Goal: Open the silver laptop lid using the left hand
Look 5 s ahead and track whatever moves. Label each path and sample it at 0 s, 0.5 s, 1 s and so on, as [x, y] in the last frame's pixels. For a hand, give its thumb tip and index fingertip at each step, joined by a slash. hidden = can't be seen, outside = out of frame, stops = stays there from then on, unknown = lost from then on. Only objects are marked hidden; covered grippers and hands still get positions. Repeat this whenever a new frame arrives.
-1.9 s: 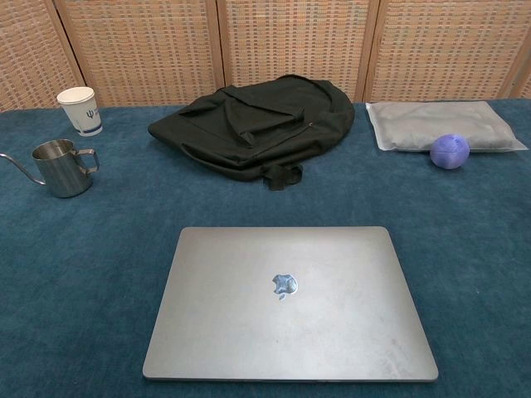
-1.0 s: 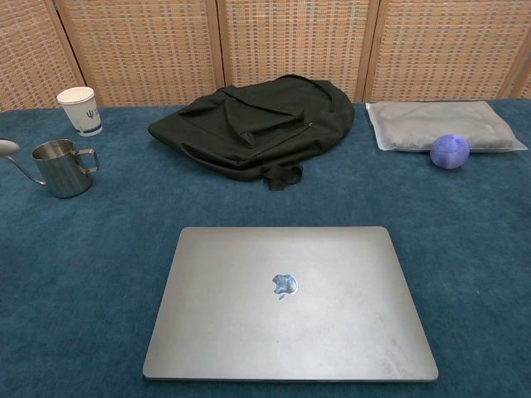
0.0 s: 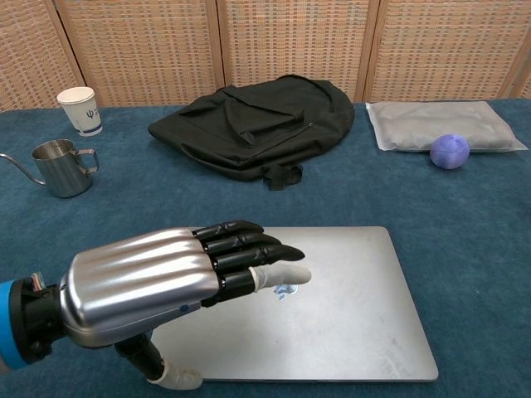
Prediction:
silver laptop: [289, 303] [289, 303] [289, 303] [289, 303] [289, 303] [293, 296] [298, 275] [296, 254] [293, 241] [293, 233] [293, 232]
left robot hand: [199, 380]/[309, 275] [233, 391]/[346, 296] [247, 388]/[356, 295] [260, 387]/[368, 297] [273, 387]/[379, 298] [284, 372]/[379, 290] [292, 327]/[369, 257] [289, 276]/[351, 201] [284, 245]/[340, 171] [284, 220]/[336, 150] [282, 205]/[331, 136]
right robot hand: outside outside outside outside outside outside outside outside outside [529, 255]/[502, 244] [512, 267]/[453, 260]

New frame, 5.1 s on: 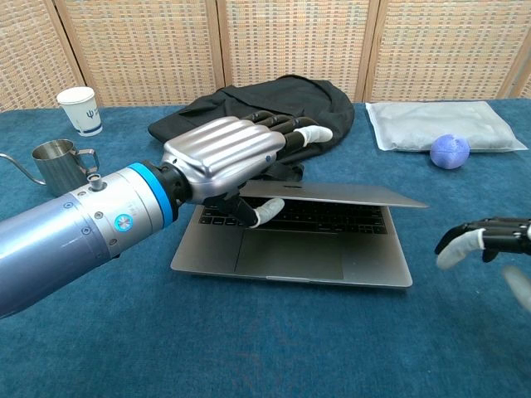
silver laptop: [293, 232] [292, 233] [291, 234] [291, 232] [291, 226] [291, 211] [292, 201] [292, 190] [292, 185] [291, 181] [290, 178]
left robot hand: [281, 202]/[330, 134] [274, 199]/[322, 131] [268, 199]/[315, 131] [256, 191]/[301, 125] [236, 172]/[276, 109] [226, 143]/[261, 80] [232, 126]/[267, 61] [227, 105]/[255, 43] [226, 92]/[253, 31] [224, 76]/[248, 15] [219, 56]/[238, 0]
right robot hand: [508, 270]/[441, 265] [460, 270]/[398, 272] [429, 274]/[376, 281] [416, 277]/[367, 287] [415, 280]/[366, 290] [413, 280]/[364, 291] [411, 283]/[363, 294] [411, 284]/[365, 296] [407, 284]/[362, 295] [408, 284]/[363, 297] [417, 278]/[372, 291]

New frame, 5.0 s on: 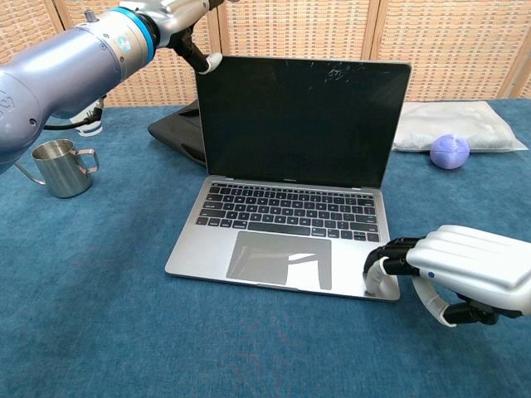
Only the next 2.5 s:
left robot hand: [219, 56]/[238, 0] [207, 57]/[225, 2] [202, 61]/[219, 12] [190, 40]/[209, 4] [170, 7]/[191, 0] outside
right robot hand: [417, 278]/[372, 291] [418, 277]/[373, 290] [420, 277]/[374, 290] [427, 253]/[379, 265] [474, 177]/[429, 181] [529, 116]/[501, 109]

